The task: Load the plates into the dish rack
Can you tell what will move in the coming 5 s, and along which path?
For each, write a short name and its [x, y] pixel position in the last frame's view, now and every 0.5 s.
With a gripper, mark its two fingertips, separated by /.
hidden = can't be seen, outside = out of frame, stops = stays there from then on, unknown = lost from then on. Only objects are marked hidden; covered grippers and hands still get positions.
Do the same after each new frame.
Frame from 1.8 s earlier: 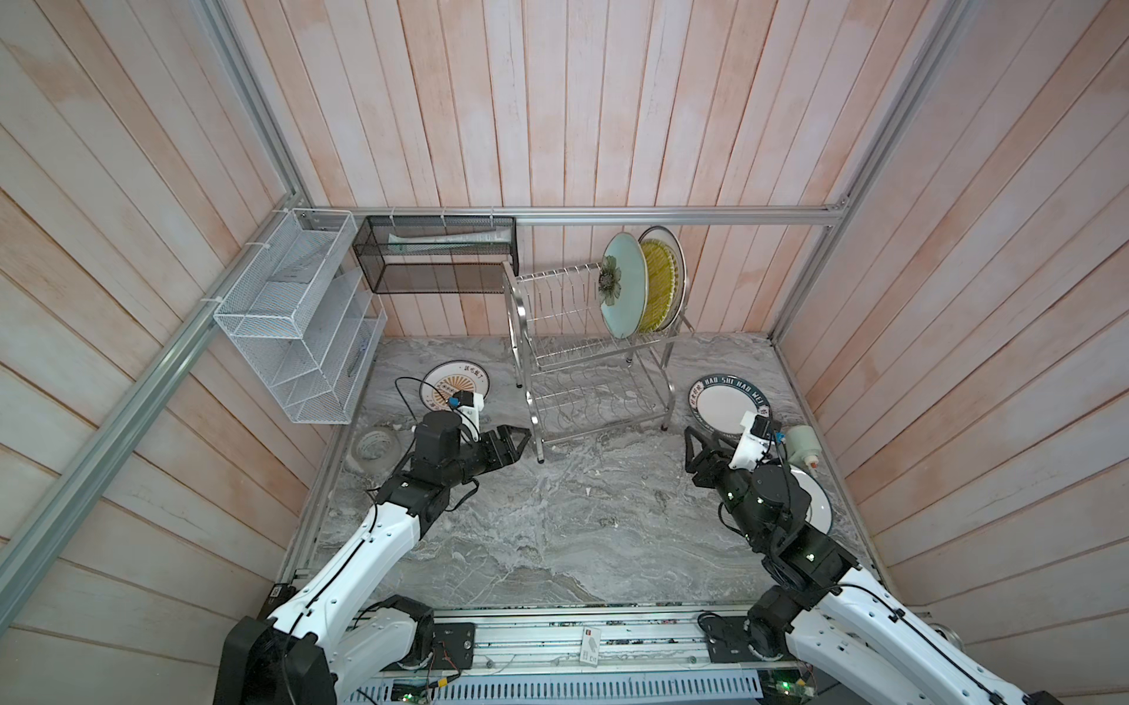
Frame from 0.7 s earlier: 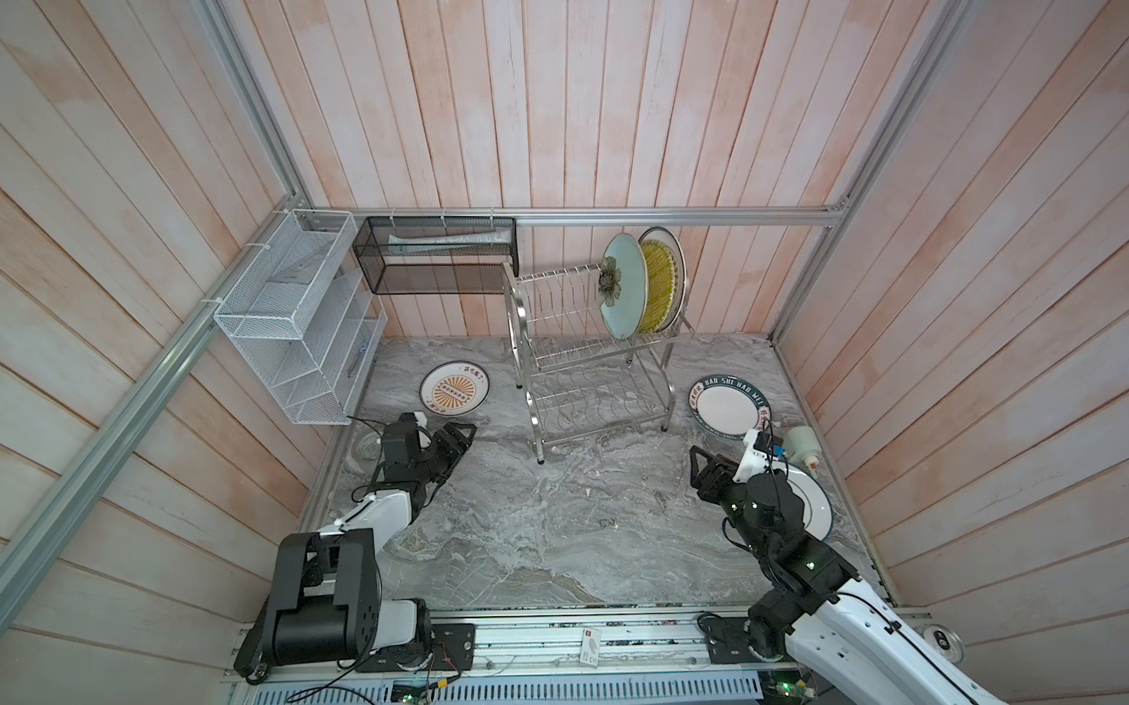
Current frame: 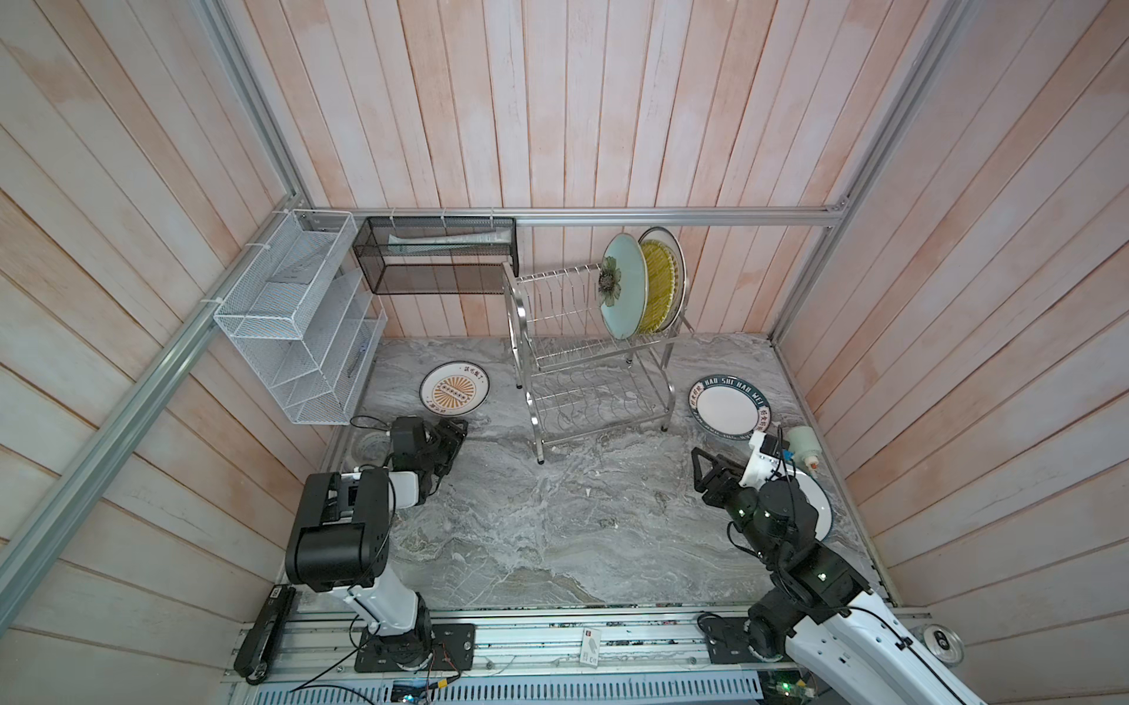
white plate with orange sunburst: [455, 388] [455, 388] [455, 388] [457, 387] [459, 385] [461, 383] [458, 375] [449, 351] [438, 321] [434, 294] [466, 290]
robot's left gripper: [455, 446]/[466, 422] [455, 431]/[462, 408] [457, 420]/[461, 400] [458, 416]/[461, 401] [459, 407]/[459, 407] [459, 409]/[459, 409] [454, 407]/[454, 406] [445, 381]/[445, 380] [432, 356]/[433, 356] [426, 338]/[426, 338] [433, 316]/[433, 316]

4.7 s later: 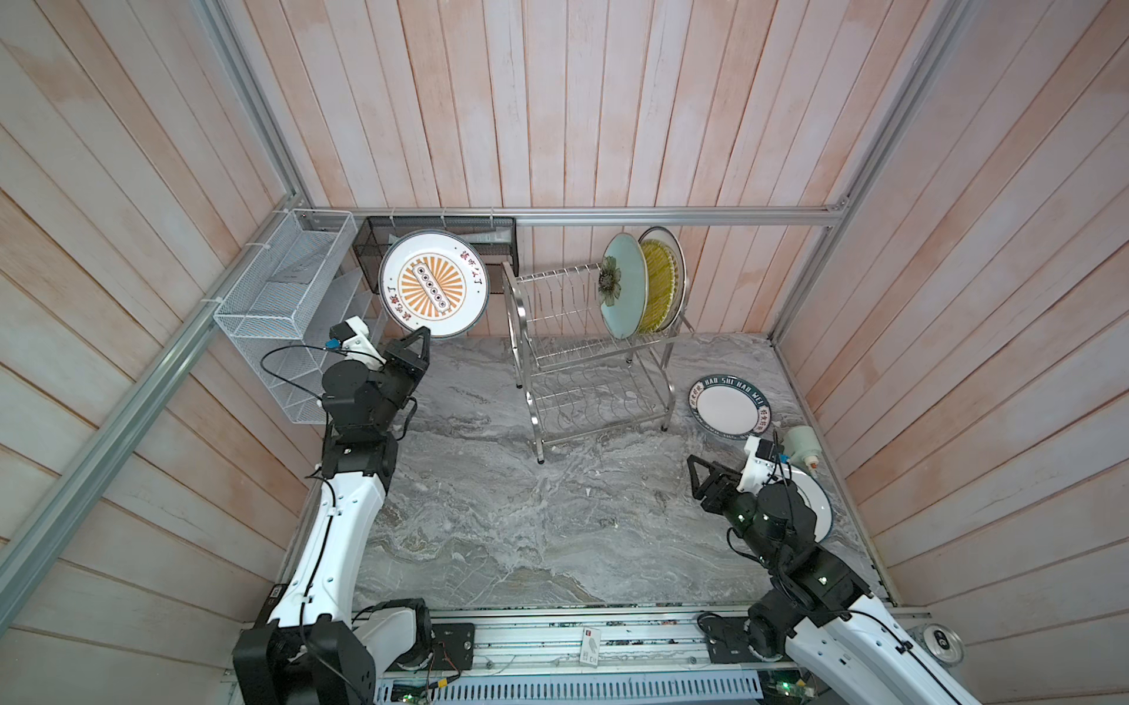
white plate with orange sunburst: [434, 284] [488, 293] [542, 303] [596, 384] [633, 423] [632, 428] [635, 425] [635, 425] [635, 425] [638, 428] [647, 427]
robot's left gripper: [427, 330]/[427, 330] [447, 315]/[447, 314] [508, 345]/[508, 345] [556, 413]/[556, 413] [591, 443]/[591, 443] [591, 449]/[591, 449] [594, 446]/[594, 446] [595, 446]/[595, 446] [593, 444]/[593, 444] [594, 444]/[596, 444] [589, 437]/[604, 442]
robot's right gripper: [690, 457]/[709, 463] [688, 456]/[707, 461] [689, 442]/[709, 446] [686, 430]/[705, 431] [692, 434]/[708, 431] [683, 434]/[696, 431] [669, 434]/[677, 432] [659, 434]/[662, 433] [658, 434]/[659, 434] [662, 436]/[663, 436] [672, 437]/[673, 437]

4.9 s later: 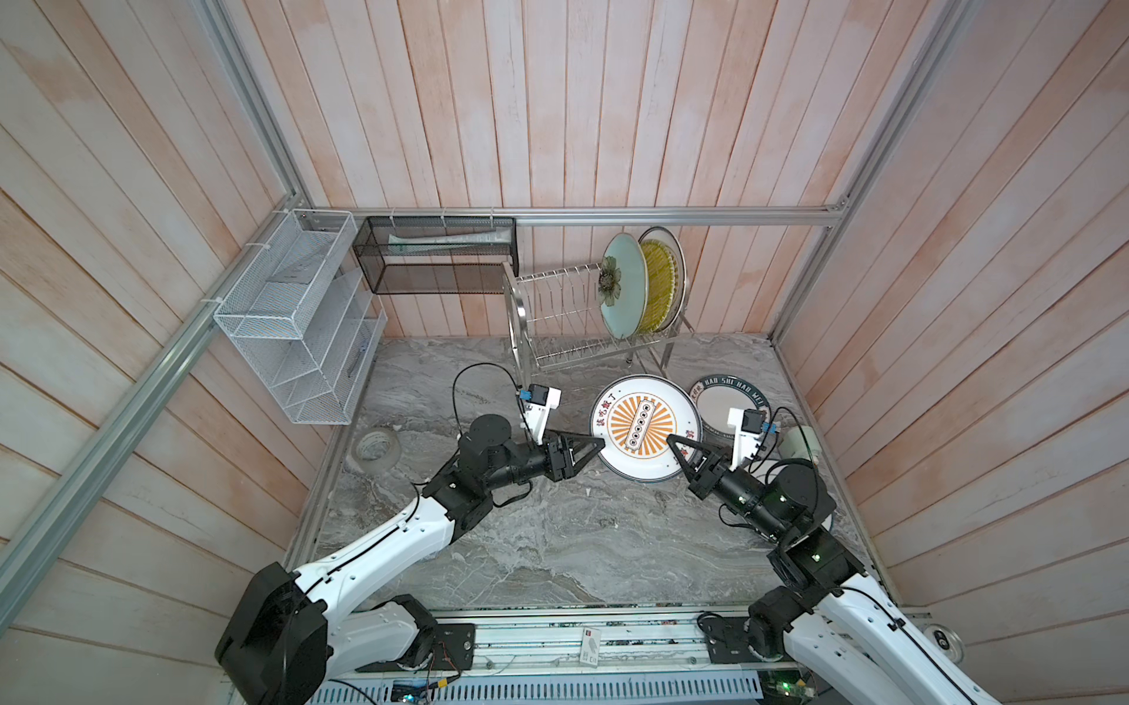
white plate with orange sunburst: [646, 427] [653, 427] [660, 386] [652, 334] [628, 299] [612, 280] [600, 268] [590, 271] [588, 283] stops
robot's left gripper: [591, 439]/[604, 443] [575, 430]/[594, 436] [538, 435]/[564, 442] [528, 431]/[555, 438] [516, 435]/[543, 439] [510, 437]/[537, 441] [498, 439]/[525, 443] stops
robot's right gripper: [669, 438]/[670, 437] [676, 438]/[677, 437] [694, 408]/[695, 408] [685, 349]/[687, 348] [641, 310]/[643, 309] [636, 285]/[639, 285] [617, 280]/[619, 280] [601, 283]/[603, 283] [603, 286]/[605, 286] [600, 294]/[602, 294] [600, 296]/[602, 295]

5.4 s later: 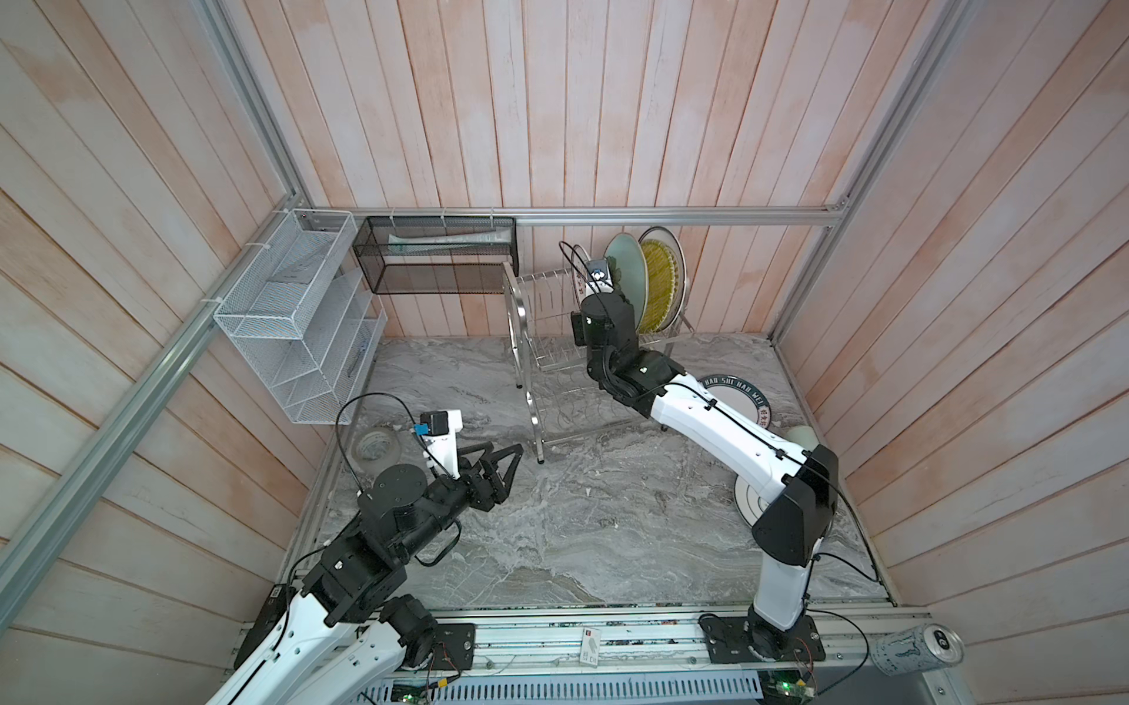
robot's left gripper: [494, 445]/[521, 449] [497, 445]/[524, 448] [497, 445]/[525, 449] [502, 447]/[530, 449] [502, 448]/[531, 449] [504, 448]/[534, 449] [505, 444]/[534, 445] [504, 438]/[533, 439] [514, 453]/[543, 454] [535, 468]/[562, 469] [558, 470]/[582, 471]
robot's right gripper: [599, 295]/[602, 295] [598, 294]/[604, 293] [596, 293]/[611, 291] [592, 292]/[616, 288] [591, 288]/[622, 283] [599, 284]/[638, 279] [625, 280]/[667, 277] [678, 290]/[722, 289] [734, 325]/[775, 330] [721, 393]/[754, 401] [728, 462]/[756, 477]

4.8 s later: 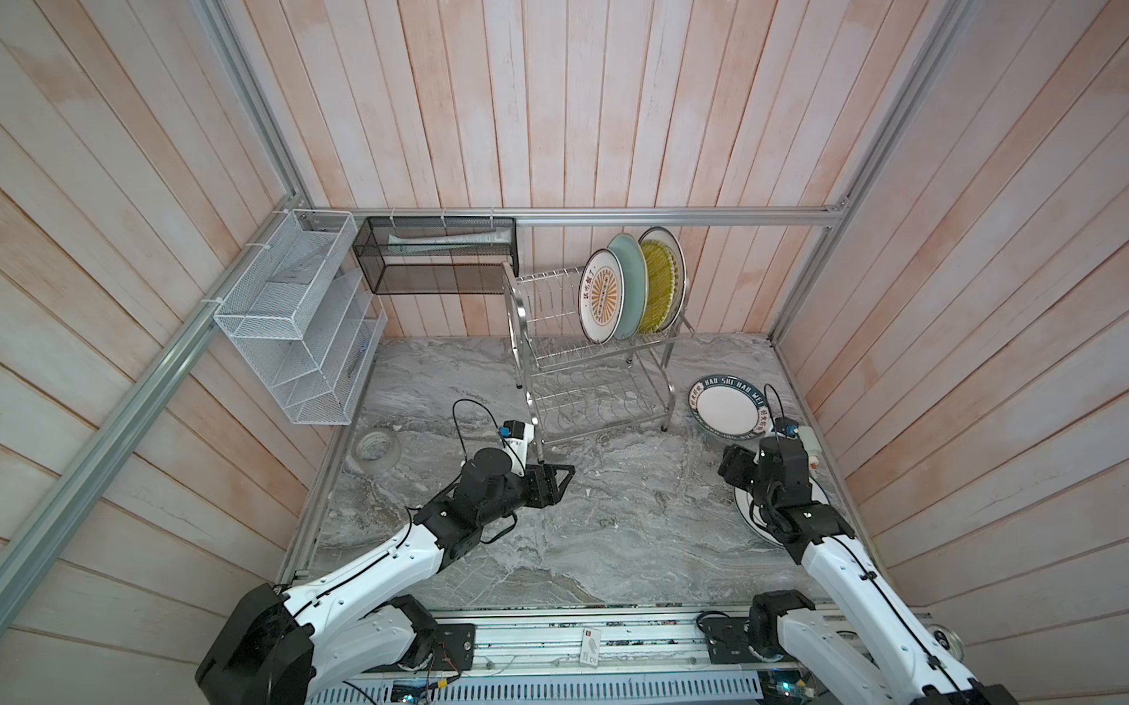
white plate with black characters: [783, 502] [783, 502] [783, 502] [783, 502] [777, 502] [767, 502] [754, 501] [719, 498] [686, 495] [668, 493] [667, 492]
robot's left gripper: [548, 469]/[573, 470] [575, 486]/[599, 488] [583, 484]/[607, 486] [584, 482]/[608, 484] [585, 480]/[610, 482] [586, 480]/[610, 483] [586, 483]/[611, 486] [588, 483]/[612, 485] [585, 481]/[609, 482] [579, 487]/[603, 484] [582, 493]/[605, 488]
robot's right gripper: [727, 446]/[757, 459] [730, 473]/[756, 490] [723, 475]/[748, 491] [717, 476]/[741, 492] [715, 474]/[739, 491] [703, 474]/[726, 488] [690, 474]/[712, 487] [656, 480]/[678, 489] [616, 480]/[638, 486] [606, 477]/[627, 482] [620, 463]/[639, 469]

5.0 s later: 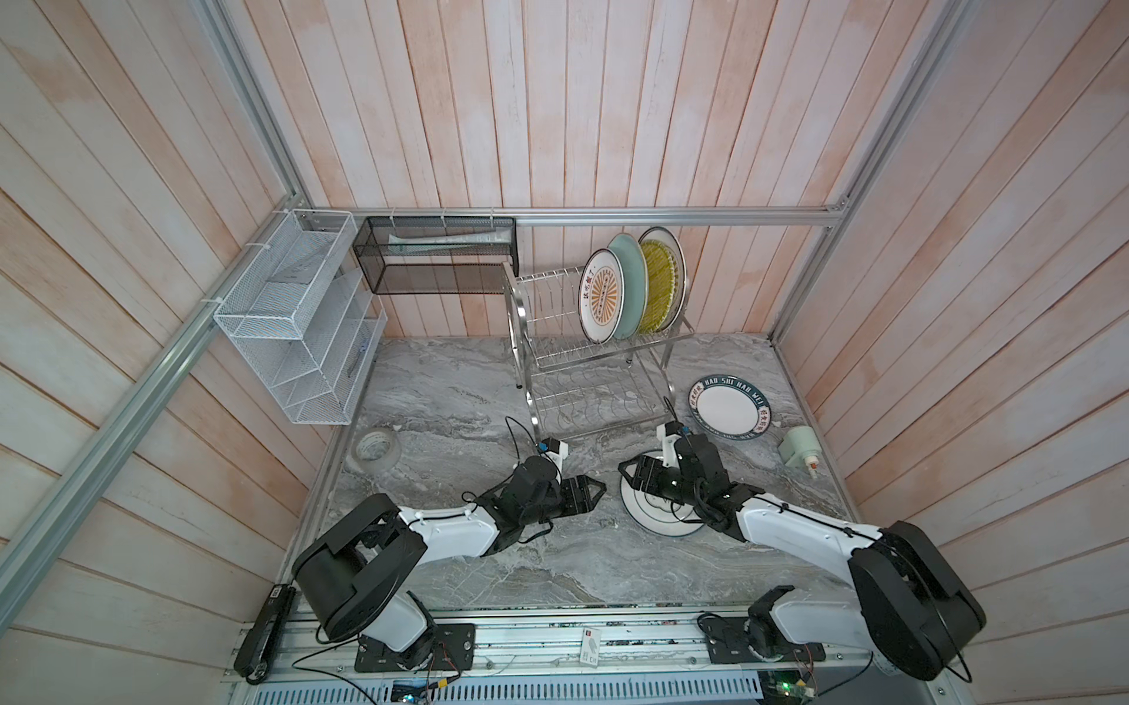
white plate with black characters: [667, 492] [667, 492] [667, 492] [667, 492] [667, 492] [667, 492] [669, 492] [670, 492] [667, 472] [646, 453] [603, 439]
robot's left gripper: [582, 493]/[605, 488] [586, 499]/[609, 492] [601, 504]/[622, 495] [623, 513]/[642, 500] [635, 511]/[651, 497] [638, 511]/[648, 502] [641, 510]/[642, 509] [639, 509]/[640, 509] [638, 478]/[639, 478] [611, 463]/[612, 463] [563, 456]/[563, 456]
robot's right gripper: [620, 463]/[639, 469] [651, 456]/[670, 464] [674, 459]/[692, 469] [684, 459]/[702, 470] [688, 460]/[707, 470] [691, 463]/[710, 473] [692, 464]/[710, 474] [698, 462]/[718, 473] [712, 453]/[729, 463] [712, 449]/[727, 458] [693, 456]/[704, 459]

